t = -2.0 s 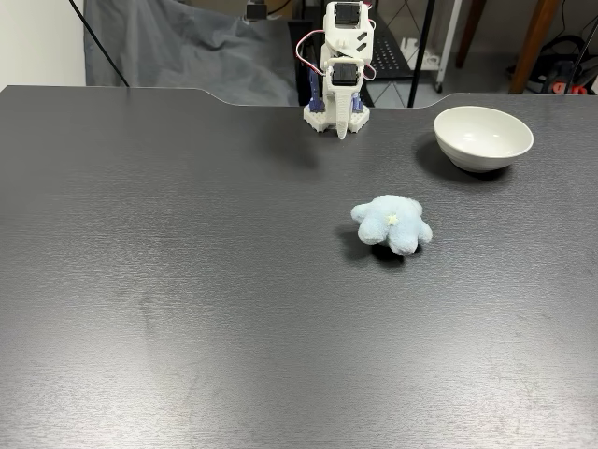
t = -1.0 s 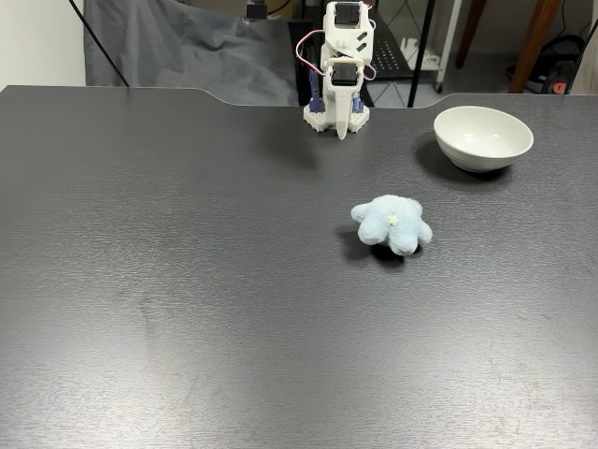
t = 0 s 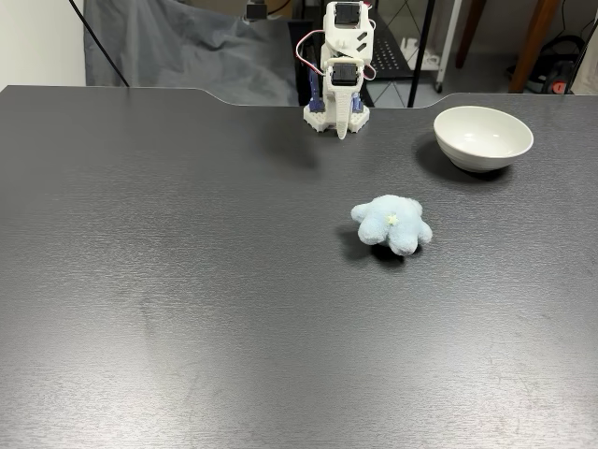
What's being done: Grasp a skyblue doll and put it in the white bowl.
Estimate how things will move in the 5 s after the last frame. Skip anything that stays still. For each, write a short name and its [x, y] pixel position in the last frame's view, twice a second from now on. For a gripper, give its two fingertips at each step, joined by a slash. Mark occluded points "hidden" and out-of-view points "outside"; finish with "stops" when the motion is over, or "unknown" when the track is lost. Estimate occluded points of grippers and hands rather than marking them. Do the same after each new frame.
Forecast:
gripper: [340, 140]/[340, 140] [340, 140]/[340, 140] [342, 143]/[342, 143] [355, 41]/[355, 41] [369, 153]/[369, 153] [392, 154]/[392, 154] [406, 146]/[406, 146] [402, 147]/[402, 147] [385, 170]/[385, 170] [392, 179]/[407, 181] [382, 190]/[432, 212]

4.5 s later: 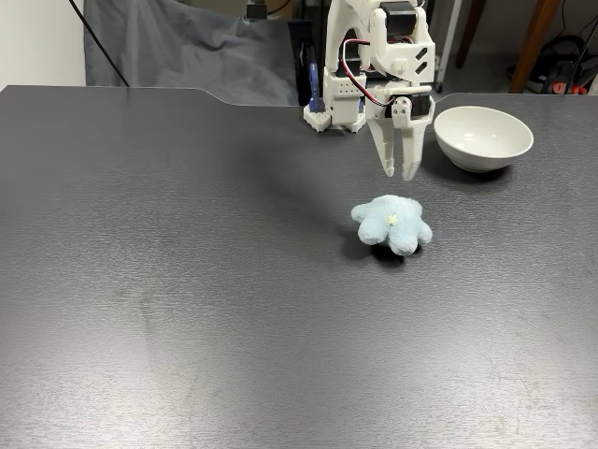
sky-blue plush doll: [392, 224] [392, 224] [392, 224] [393, 225] [396, 225] [401, 225] [402, 225] [396, 225] [392, 209] [409, 170] [448, 128]
gripper: [392, 179]/[407, 181] [382, 190]/[432, 212] [381, 191]/[431, 214] [363, 207]/[408, 233] [371, 210]/[419, 234] [381, 215]/[434, 237] [381, 215]/[440, 234] [378, 224]/[435, 245] [381, 230]/[399, 236] [408, 144]/[426, 147] [477, 80]/[496, 77]

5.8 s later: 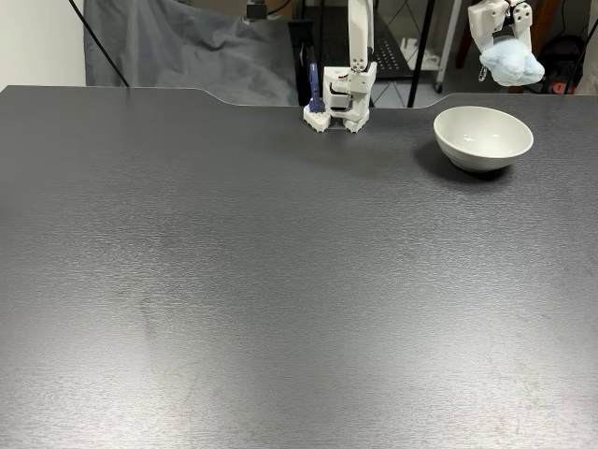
sky-blue plush doll: [511, 62] [515, 65] [519, 68] [520, 67] [505, 85] [491, 104] [477, 123] [466, 138] stops
gripper: [503, 77]/[522, 71] [507, 84]/[528, 78] [507, 85]/[537, 76] [507, 85]/[544, 74] [484, 92]/[531, 86] [470, 100]/[526, 98] [417, 125]/[465, 119] [356, 91]/[357, 90] [350, 93]/[351, 92] [348, 121]/[348, 121] [345, 140]/[345, 140]

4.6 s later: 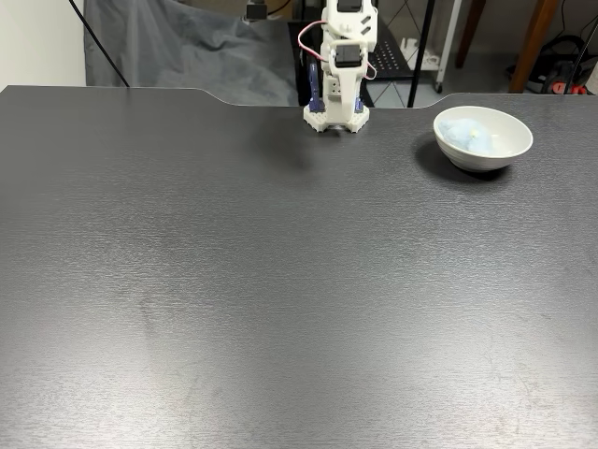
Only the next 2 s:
gripper: [347, 126]/[347, 126] [345, 140]/[345, 140] stops

